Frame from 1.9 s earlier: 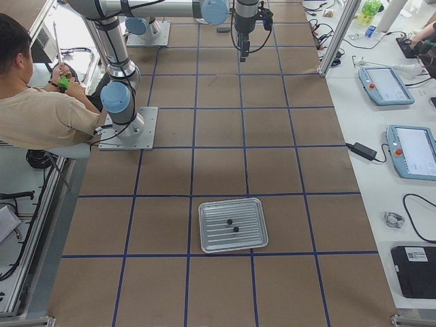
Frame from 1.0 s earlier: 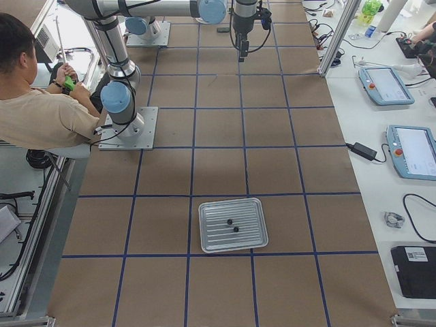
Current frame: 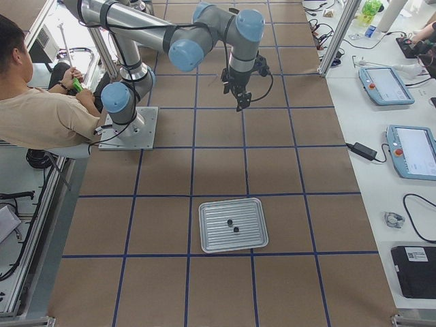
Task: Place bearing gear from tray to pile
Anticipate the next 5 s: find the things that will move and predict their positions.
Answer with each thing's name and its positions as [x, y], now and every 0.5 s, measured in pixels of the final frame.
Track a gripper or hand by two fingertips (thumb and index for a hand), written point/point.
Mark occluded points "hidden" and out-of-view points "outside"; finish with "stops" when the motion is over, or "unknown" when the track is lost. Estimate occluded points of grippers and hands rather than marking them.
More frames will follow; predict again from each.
green-handled reacher tool: [71, 60] [76, 59] [81, 59] [80, 55] [78, 52] [76, 49] [75, 48] [74, 48] [76, 49] [80, 63] [83, 78]
operator's hand: [411, 44]/[405, 41] [411, 44]/[405, 41] [411, 44]/[405, 41] [411, 44]/[405, 41] [411, 44]/[405, 41] [411, 44]/[405, 41] [411, 44]/[405, 41] [411, 44]/[405, 41] [411, 40]/[405, 36] [407, 31]/[401, 25] [402, 22]/[397, 15]
robot's right gripper: [227, 93]/[239, 109] [222, 139]/[236, 155] [225, 179]/[237, 197] [228, 198]/[235, 219] [231, 208]/[236, 229] [230, 211]/[234, 230] [230, 213]/[232, 228] [229, 215]/[232, 227] [229, 216]/[231, 226] stops

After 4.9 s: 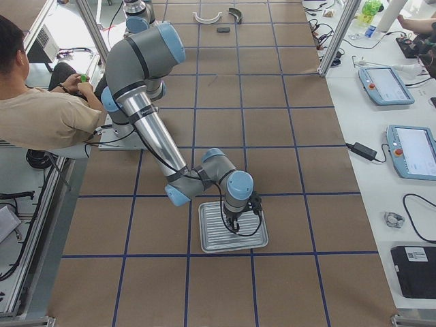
small black bearing gear: [230, 222] hidden hidden hidden [241, 98] [234, 87] [226, 76] [221, 69] stops
operator's hand: [402, 22]/[396, 15] [403, 23]/[397, 17] [403, 24]/[398, 19] [404, 26]/[399, 21] [405, 27]/[399, 22] [405, 27]/[399, 22] [405, 27]/[399, 22] [405, 27]/[400, 23] stops
robot's left gripper: outside outside outside outside outside outside outside outside outside/[235, 6] [236, 27]/[236, 37] [232, 48]/[231, 58]
robot's right gripper: [229, 218]/[230, 224] [229, 218]/[230, 223] [239, 186]/[241, 191] [245, 133]/[247, 137] [238, 89]/[239, 92] [229, 72]/[229, 75] [221, 67]/[221, 70] [225, 62]/[225, 70] [236, 68]/[238, 81] [238, 64]/[241, 76] [233, 47]/[235, 60]

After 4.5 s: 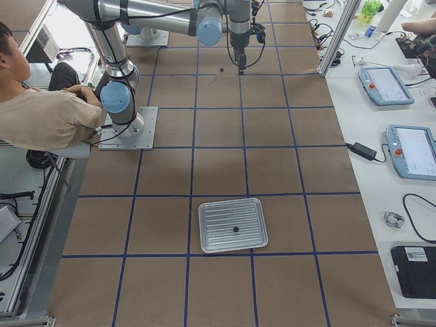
robot's left gripper: [236, 28]/[236, 38] [232, 49]/[231, 59] [226, 58]/[225, 68] [224, 62]/[223, 72] [223, 63]/[222, 73] [221, 67]/[220, 74] [219, 70]/[219, 73] [224, 64]/[224, 67] [230, 48]/[230, 51] [228, 27]/[228, 30] [225, 19]/[225, 21]
robot's right gripper: [238, 63]/[241, 76] [233, 47]/[235, 60] [229, 47]/[230, 60] stops

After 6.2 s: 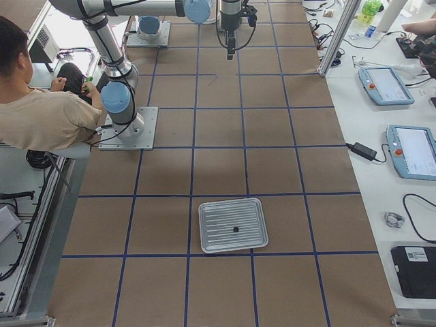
robot's left gripper: [226, 14]/[226, 22] [227, 12]/[226, 21] [222, 6]/[222, 15] outside/[221, 6] outside stops
robot's right gripper: [227, 45]/[230, 59] [226, 46]/[229, 60] [227, 46]/[229, 60] [228, 46]/[230, 60] [229, 46]/[231, 60] [229, 46]/[231, 60] [230, 51]/[233, 65] [234, 91]/[238, 108] [238, 163]/[242, 184] [236, 206]/[241, 227] [234, 217]/[238, 236]

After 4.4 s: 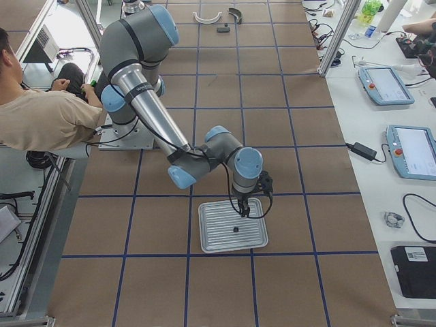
small black bearing gear: [236, 230] [236, 230] hidden hidden hidden hidden hidden [256, 174] [254, 121] [248, 84] [239, 71]
green-handled reacher tool: [93, 82] [91, 81] [84, 79] [74, 76] [64, 72] [61, 69] [62, 66] [63, 63] stops
seated person's left hand: [64, 80]/[69, 81] [64, 80]/[69, 81] [64, 79]/[69, 81] [63, 78]/[69, 81] [62, 76]/[69, 81] [64, 76]/[70, 82] [67, 76]/[71, 83] [69, 76]/[73, 84] [69, 77]/[73, 84] [69, 75]/[74, 80] [70, 72]/[76, 75]
seated person's right hand: [82, 87]/[87, 84] [82, 87]/[87, 83] [81, 87]/[85, 83] [78, 89]/[82, 84] [75, 90]/[79, 85] [74, 91]/[79, 86] [74, 91]/[79, 86] [73, 90]/[79, 86] [73, 89]/[78, 86] [72, 88]/[79, 85] [72, 87]/[81, 83]
robot's right gripper: [237, 198]/[242, 220] [235, 216]/[239, 236] [233, 219]/[236, 235] [234, 223]/[236, 234] [234, 225]/[236, 235] [233, 226]/[234, 231] [236, 211]/[237, 217] [252, 171]/[253, 175] [257, 114]/[258, 118] [246, 76]/[246, 79] [235, 66]/[234, 69]

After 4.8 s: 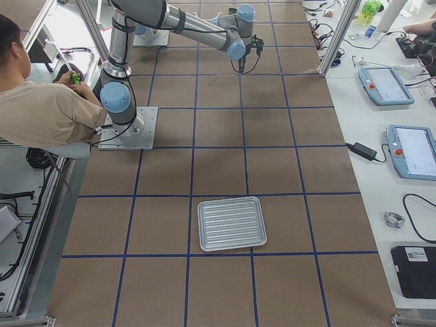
small black bearing gear: [241, 72] [236, 69] [231, 67] [228, 65] [228, 65] [228, 65] [228, 65] [228, 65] [229, 66] hidden hidden
robot's left gripper: outside outside outside [235, 6]/[235, 16] [235, 31]/[234, 42] [232, 48]/[231, 58] [229, 57]/[228, 68] [229, 59]/[228, 70] [230, 63]/[229, 67] [234, 58]/[234, 60] [236, 38]/[236, 40]
robot's right gripper: [239, 68]/[239, 72] [229, 63]/[229, 66] [228, 59]/[228, 65] [243, 60]/[244, 72] [241, 60]/[243, 73] [242, 44]/[244, 57] [244, 38]/[247, 52] [239, 38]/[243, 51] [234, 41]/[237, 55] stops

